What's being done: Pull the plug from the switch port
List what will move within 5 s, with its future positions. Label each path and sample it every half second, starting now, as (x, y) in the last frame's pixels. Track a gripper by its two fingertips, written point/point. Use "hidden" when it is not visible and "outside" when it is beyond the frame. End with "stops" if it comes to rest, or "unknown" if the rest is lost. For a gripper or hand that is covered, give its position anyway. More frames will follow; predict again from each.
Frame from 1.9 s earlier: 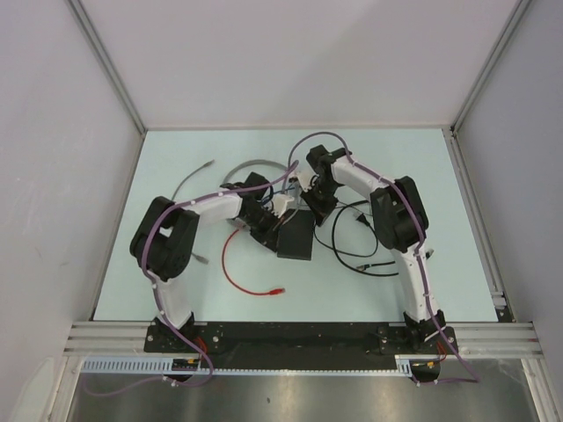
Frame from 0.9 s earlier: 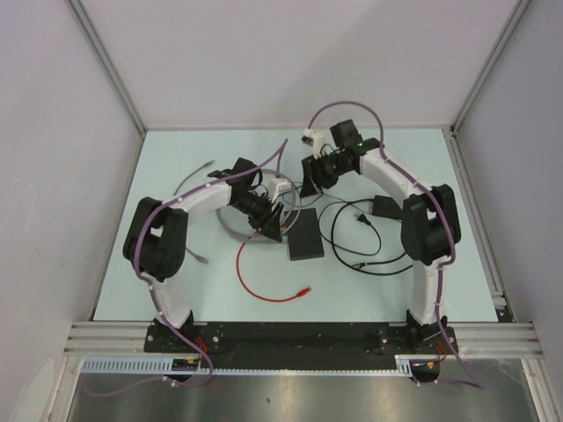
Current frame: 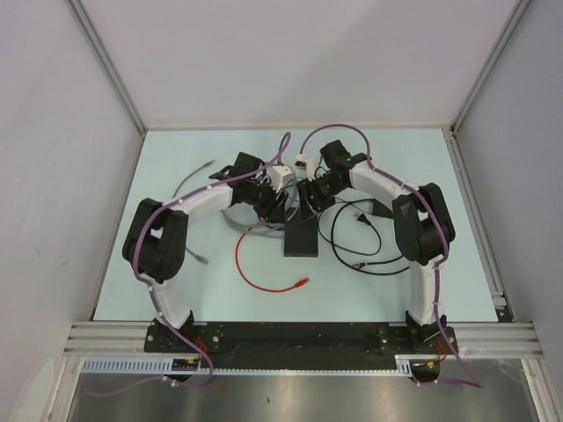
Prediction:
long gray ethernet cable: (254, 209) (256, 208) (257, 207) (258, 204) (259, 206) (259, 207) (246, 201) (234, 204) stops
robot's left gripper: (280, 214)/(287, 222) (284, 209)/(291, 216) (286, 204)/(286, 204) (274, 189)/(280, 193) (288, 201)/(292, 204) (292, 201)/(292, 201) (269, 183)/(269, 183) (251, 186)/(260, 188) (271, 202)/(277, 205) (272, 221)/(277, 224) (274, 228)/(279, 231)

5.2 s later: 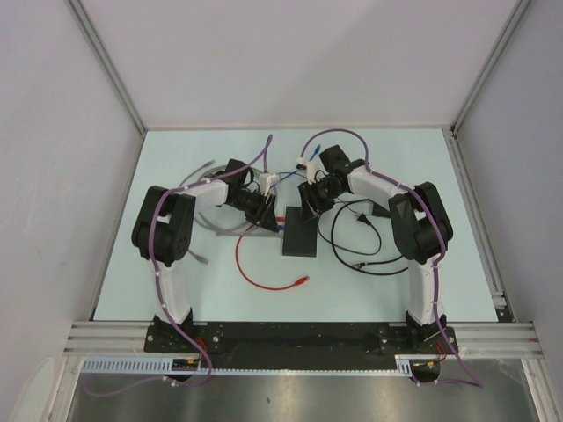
blue ethernet cable: (271, 185) (271, 185) (271, 185) (271, 185) (271, 185) (271, 185) (271, 185) (271, 185) (269, 185) (260, 189) (242, 201)
long gray ethernet cable: (232, 200) (232, 200) (231, 200) (229, 200) (229, 200) (229, 202) (229, 202) (228, 202) (224, 202) (217, 200) (203, 195)
short gray ethernet cable: (172, 210) (172, 210) (172, 210) (172, 210) (172, 210) (172, 210) (172, 210) (172, 210) (172, 210) (170, 207) (165, 200)
robot's left gripper: (274, 228)/(279, 231) (273, 233)/(278, 236) (276, 230)/(281, 234) (280, 235)/(283, 239) (282, 237)/(284, 238) (281, 238)/(283, 238) (281, 237)/(282, 238) (279, 236)/(281, 236) (268, 234)/(269, 234) (260, 211)/(261, 212) (216, 193)/(223, 197)

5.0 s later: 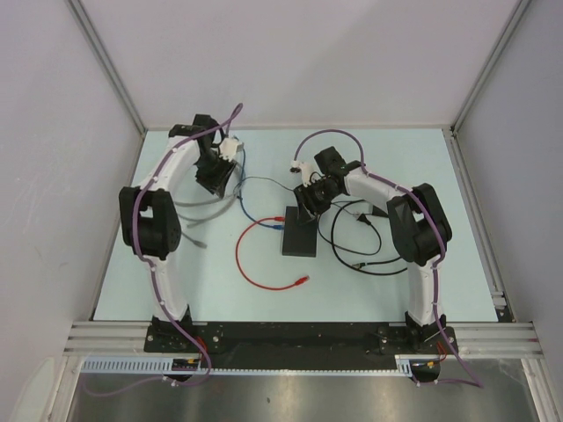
red ethernet cable: (240, 269) (240, 269) (244, 273) (248, 276) stops
long gray ethernet cable: (202, 195) (197, 185) stops
robot's left gripper: (216, 193)/(223, 197) (255, 209)/(255, 209) (279, 244)/(279, 244) (293, 242)/(294, 243) (273, 199)/(280, 204) (277, 207)/(284, 210) (283, 217)/(287, 218) (288, 223)/(290, 224) stops
robot's right gripper: (299, 224)/(306, 219) (304, 226)/(312, 219) (327, 221)/(327, 221) (330, 218)/(331, 218) (314, 232)/(314, 232) (307, 234)/(307, 234) stops

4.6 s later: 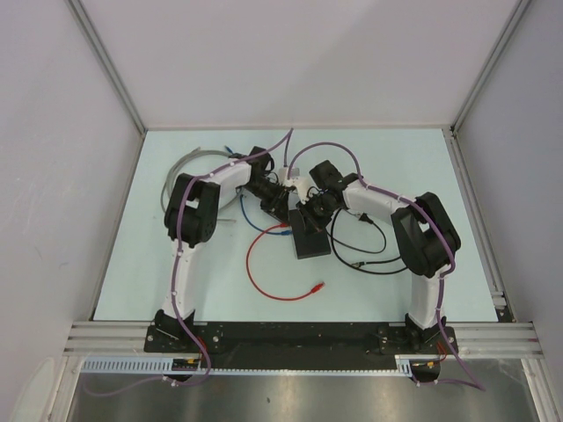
red ethernet cable: (250, 276) (250, 276) (250, 277) (250, 278) (250, 278) (250, 278) (251, 279) (252, 282) (251, 284) (244, 282) (218, 253)
robot's left gripper: (289, 224)/(290, 225) (288, 224)/(289, 225) (284, 223)/(285, 224) (275, 217)/(277, 218) (282, 226)/(284, 226) (285, 226)/(287, 225) (287, 226)/(287, 226) (285, 229)/(285, 229) (278, 231)/(278, 231) (270, 225)/(270, 225) (241, 195)/(241, 195)

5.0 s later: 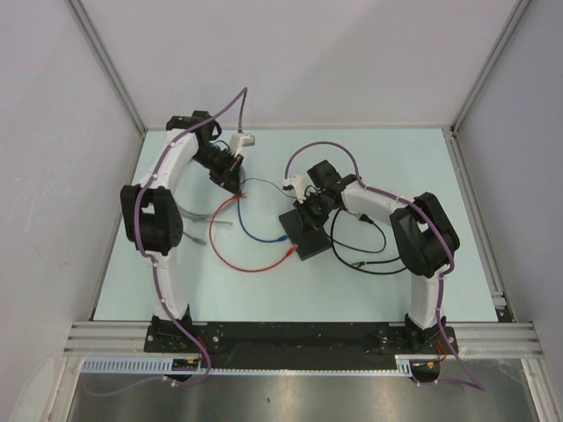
red ethernet cable: (216, 251) (175, 228) (166, 224) stops
robot's left gripper: (241, 195)/(241, 195) (197, 163)/(197, 163) (215, 154)/(231, 167) (264, 208)/(268, 210) (276, 229)/(276, 229) (284, 219)/(288, 219) (279, 224)/(285, 224) (285, 228)/(289, 228) (289, 231)/(291, 231) stops

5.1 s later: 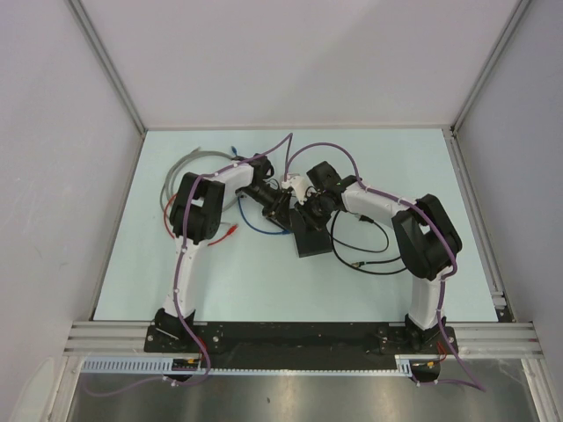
blue ethernet cable: (240, 204) (240, 204) (240, 204) (240, 204) (240, 204) (238, 206) (233, 210) (231, 210) (231, 210) (231, 207) (226, 210)
robot's left gripper: (291, 231)/(293, 231) (291, 231)/(292, 231) (290, 231)/(291, 231) (290, 230)/(291, 231) (290, 232)/(291, 232) (288, 231)/(288, 231) (280, 236)/(280, 236) (275, 210)/(275, 210) (237, 216)/(243, 219) (227, 215)/(235, 217) (227, 214)/(227, 214)

